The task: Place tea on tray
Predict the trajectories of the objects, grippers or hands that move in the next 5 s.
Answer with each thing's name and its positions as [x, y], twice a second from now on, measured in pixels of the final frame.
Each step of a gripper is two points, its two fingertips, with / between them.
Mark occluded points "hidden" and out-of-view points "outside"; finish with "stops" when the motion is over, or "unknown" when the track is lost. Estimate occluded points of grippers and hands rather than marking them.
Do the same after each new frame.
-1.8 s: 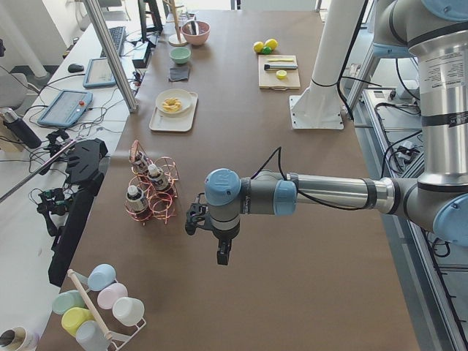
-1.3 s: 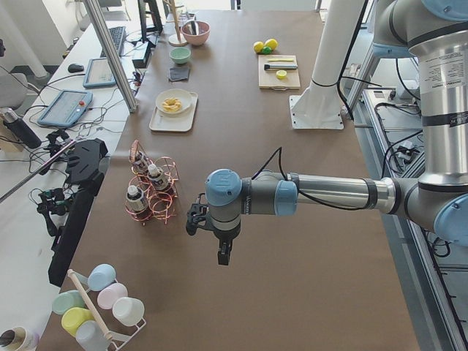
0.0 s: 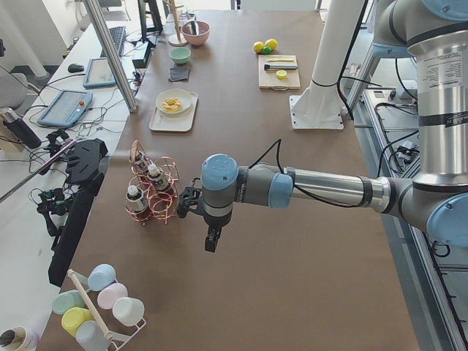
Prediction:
robot's left gripper: [212, 248]/[220, 223] [208, 244]/[217, 219] [201, 234]/[213, 210] [195, 226]/[208, 203] [187, 209]/[196, 186] [179, 189]/[186, 169] [170, 177]/[176, 160] [156, 175]/[161, 160] [152, 175]/[158, 162] [153, 174]/[156, 167] [152, 172]/[155, 166]

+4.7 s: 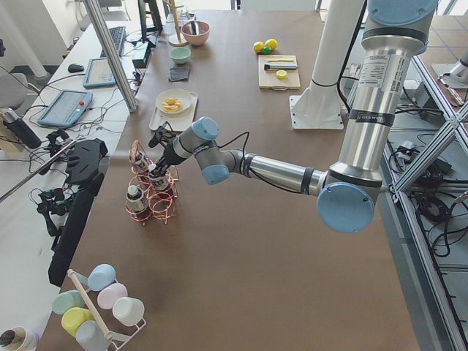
tea bottle with white cap: [160, 181] [158, 173] [157, 165] [171, 142] [187, 117] [204, 98] [216, 90] [222, 92] [228, 95] [232, 97] [231, 98]
robot's left gripper: [153, 174]/[156, 168] [151, 169]/[154, 163] [145, 158]/[149, 151] [152, 137]/[156, 130] [175, 110]/[179, 104] [201, 81]/[206, 77] [212, 77]/[217, 74] [221, 78]/[226, 76] [229, 83]/[233, 81] stops

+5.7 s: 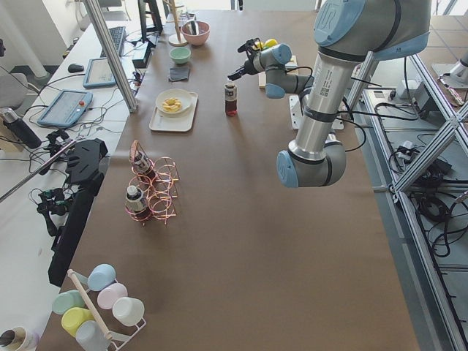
robot's left gripper: [228, 79]/[240, 70] [206, 107]/[217, 93] [196, 131]/[207, 115] [190, 174]/[203, 158] [186, 225]/[200, 205] [188, 246]/[202, 225] stops
robot's right gripper: [240, 13]/[239, 7] [235, 11]/[233, 4] [225, 10]/[221, 3] [218, 23]/[213, 18] [221, 46]/[215, 42] [238, 67]/[230, 62] [242, 78]/[234, 71] [235, 81]/[228, 72] [232, 85]/[226, 76] stops

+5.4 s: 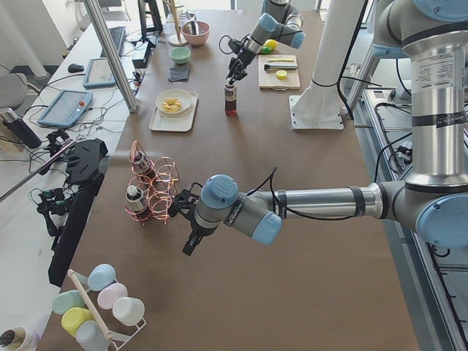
tea bottle with white cap: [231, 98] [216, 95] [202, 93] [187, 93] [179, 98] [173, 102] [172, 105] [172, 108] stops
robot's left gripper: [189, 249]/[203, 228] [189, 248]/[204, 226] [192, 246]/[206, 225] [198, 258]/[208, 233] [209, 277]/[213, 250] [211, 275]/[212, 249] stops
robot's right gripper: [229, 86]/[226, 82] [225, 81]/[222, 77] [203, 72]/[202, 69] [181, 79]/[180, 75] [169, 82]/[169, 78] [165, 89]/[165, 85] [164, 94]/[164, 90] [165, 96]/[165, 91] [166, 95]/[166, 85] [169, 73]/[170, 64] [196, 41]/[196, 33]

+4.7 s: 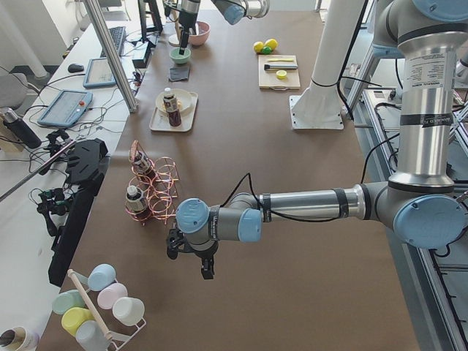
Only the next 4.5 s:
robot's right gripper: [181, 55]/[181, 47] [207, 33]/[207, 25] [229, 15]/[226, 6] [242, 7]/outside stops

